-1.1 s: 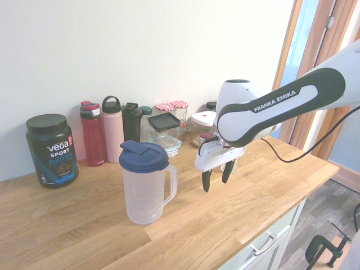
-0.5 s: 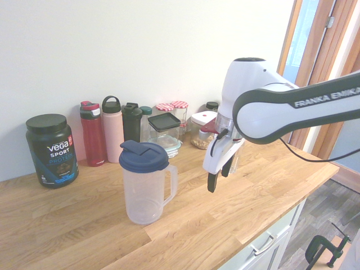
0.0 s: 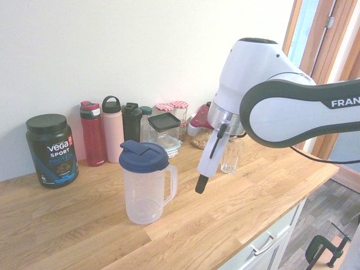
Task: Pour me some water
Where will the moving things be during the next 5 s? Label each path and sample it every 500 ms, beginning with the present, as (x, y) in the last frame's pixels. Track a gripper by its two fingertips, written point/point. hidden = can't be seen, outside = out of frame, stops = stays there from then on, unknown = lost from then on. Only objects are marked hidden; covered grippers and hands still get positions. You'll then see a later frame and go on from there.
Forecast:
clear pitcher with blue lid: (147, 182) (147, 182) (147, 182) (147, 182) (148, 182) (161, 182) (215, 174) (274, 162) (307, 139) (287, 125) (270, 129)
robot gripper with black fingers: (199, 193)/(205, 176) (167, 188)/(181, 169) (163, 192)/(176, 174) (165, 189)/(173, 178) (167, 186)/(170, 182) (179, 184)/(183, 180) (236, 176)/(238, 172) (296, 161)/(295, 157) (329, 135)/(327, 132) (304, 115)/(302, 113) (283, 117)/(281, 115)

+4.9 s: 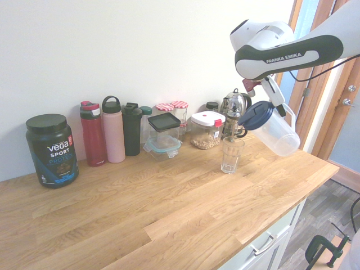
clear pitcher with blue lid: (270, 128) (270, 131) (265, 133) (267, 138) (269, 143) (263, 148) (226, 158) (188, 162) (162, 162) (150, 168) (142, 171)
robot gripper with black fingers: (283, 116)/(281, 114) (282, 119)/(280, 117) (277, 121)/(276, 119) (282, 129)/(280, 126) (286, 137)/(284, 134) (282, 145)/(281, 142) (246, 158)/(246, 155) (204, 167)/(208, 164) (171, 173)/(178, 172) (156, 181)/(163, 179) (145, 184)/(154, 183)

